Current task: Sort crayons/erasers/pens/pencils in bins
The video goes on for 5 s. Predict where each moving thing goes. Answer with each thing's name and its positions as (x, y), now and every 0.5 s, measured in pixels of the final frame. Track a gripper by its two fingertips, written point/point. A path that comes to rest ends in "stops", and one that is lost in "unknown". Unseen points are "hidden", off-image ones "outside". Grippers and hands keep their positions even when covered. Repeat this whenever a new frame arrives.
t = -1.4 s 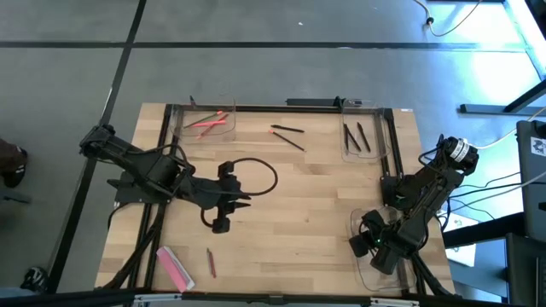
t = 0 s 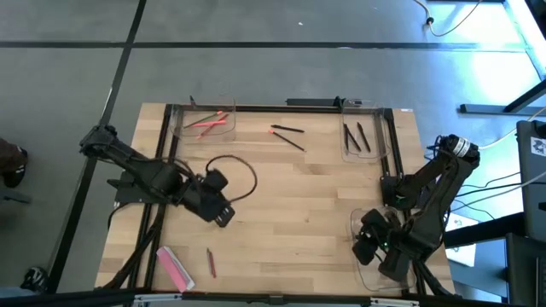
gray-green crayon: (209, 261) (209, 261) (209, 261) (209, 261) (209, 261) (209, 261) (208, 262) (206, 263) (216, 254) (226, 246) (240, 235)
robot's left gripper: (227, 202)/(230, 204) (206, 230)/(210, 231) (201, 245)/(205, 245) (204, 252)/(208, 252) (204, 254)/(208, 254) (204, 254)/(208, 254) (203, 253)/(206, 253) (205, 253)/(205, 253) (209, 252)/(209, 252) (220, 242)/(220, 242) (252, 219)/(252, 220)
robot's right gripper: (356, 236)/(361, 231) (341, 228)/(343, 219) (324, 227)/(325, 216) (324, 234)/(322, 222) (323, 233)/(322, 221) (321, 230)/(321, 218) (320, 228)/(319, 216) stops

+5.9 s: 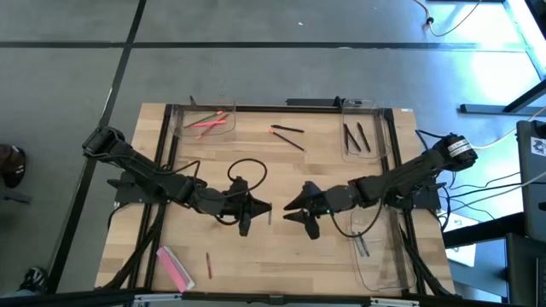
gray-green crayon: (270, 213) (270, 212) (270, 211) (270, 207) (270, 208) (270, 208) (270, 208) (270, 208) (276, 204) (293, 200) (328, 200)
robot's left gripper: (271, 208)/(271, 208) (271, 206)/(271, 207) (271, 205)/(271, 205) (271, 202)/(271, 202) (271, 202)/(271, 203) (271, 202)/(271, 203) (271, 202)/(271, 203) (271, 201)/(272, 203) (269, 199)/(271, 204) (267, 207)/(268, 214) (265, 217)/(265, 224)
robot's right gripper: (284, 218)/(284, 210) (274, 215)/(274, 208) (272, 212)/(272, 205) (272, 212)/(271, 205) (265, 215)/(264, 207) (264, 214)/(264, 207) (264, 212)/(264, 209) (264, 212)/(264, 209) (265, 211)/(264, 209) (285, 199)/(285, 197) (333, 211)/(334, 209)

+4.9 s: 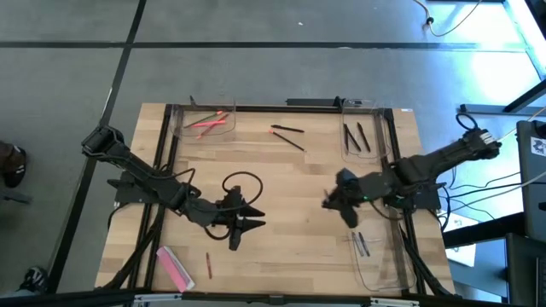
robot's left gripper: (265, 216)/(265, 223) (265, 216)/(265, 224) (265, 216)/(265, 224) (265, 216)/(265, 224) (265, 216)/(265, 224) (253, 213)/(255, 220) (222, 233)/(227, 237) (209, 258)/(216, 261) (206, 263)/(213, 264) stops
robot's right gripper: (322, 206)/(322, 204) (366, 237)/(368, 235) (380, 246)/(382, 244) (378, 245)/(380, 243) (377, 245)/(381, 241) (361, 240)/(366, 235) (340, 230)/(343, 222) (336, 230)/(337, 221) stops

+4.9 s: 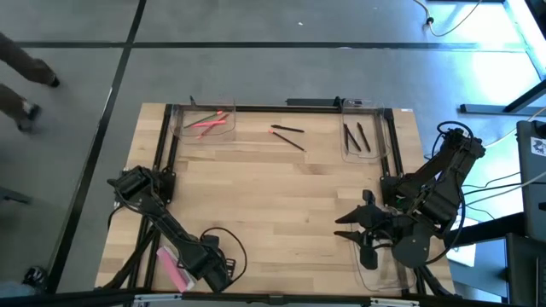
reddish-pink crayon: hidden hidden hidden (259, 240) (283, 226) (293, 218) stops
robot's left gripper: (206, 266)/(213, 267) (209, 265)/(211, 265) (214, 265)/(214, 265) (242, 250)/(242, 250) (282, 229)/(282, 229) (295, 219)/(295, 219) (294, 221)/(294, 221) (294, 220)/(294, 220) (294, 218)/(294, 218) stops
robot's right gripper: (335, 232)/(336, 222) (335, 232)/(336, 222) (335, 232)/(336, 222) (335, 232)/(336, 223) (338, 232)/(339, 222) (323, 226)/(324, 217) (310, 219)/(311, 210) (299, 222)/(299, 213) stops

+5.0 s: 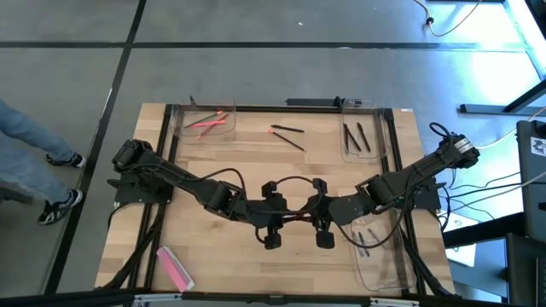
reddish-pink crayon: (293, 217) (293, 219) (291, 226) (289, 232) (289, 232) (289, 232) (290, 232) (291, 233) (291, 234) (288, 232) (292, 225)
robot's left gripper: (294, 214)/(295, 218) (292, 212)/(293, 219) (280, 224)/(280, 230) (277, 224)/(277, 231) (280, 232)/(280, 238) (283, 228)/(283, 234) (287, 231)/(287, 237) (287, 231)/(287, 235) (286, 233)/(286, 233) (285, 232)/(285, 232) (288, 226)/(288, 226)
robot's right gripper: (296, 220)/(296, 216) (296, 220)/(296, 216) (297, 220)/(297, 216) (298, 219)/(298, 215) (299, 219)/(298, 215) (298, 219)/(298, 215) (298, 218)/(298, 214) (298, 216)/(298, 212) (298, 216)/(298, 212) (318, 211)/(318, 207) (332, 217)/(332, 213)

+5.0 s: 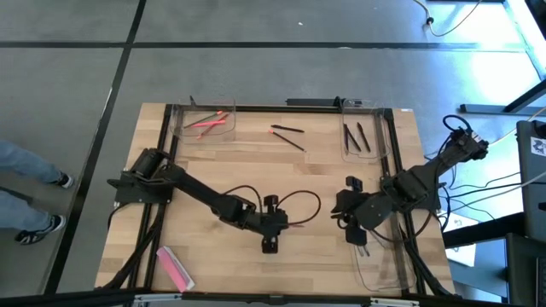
reddish-pink crayon: (292, 225) (293, 218) (294, 217) (295, 215) (295, 214) (298, 212) (303, 210) hidden hidden hidden hidden
robot's left gripper: (288, 226)/(288, 226) (289, 218)/(289, 218) (290, 218)/(290, 218) (290, 216)/(290, 216) (290, 214)/(290, 215) (290, 211)/(291, 215) (288, 217)/(289, 222) (283, 220)/(283, 225) (282, 225)/(282, 230) (282, 225)/(282, 230) (282, 207)/(283, 212)
robot's right gripper: (332, 217)/(332, 213) (323, 222)/(323, 215) (303, 223)/(303, 212) (300, 218)/(299, 210) (300, 216)/(300, 214) (300, 216)/(299, 214) (315, 211)/(316, 209) (356, 218)/(357, 216) (382, 245)/(384, 244) (376, 249)/(378, 248) (374, 251)/(381, 248)

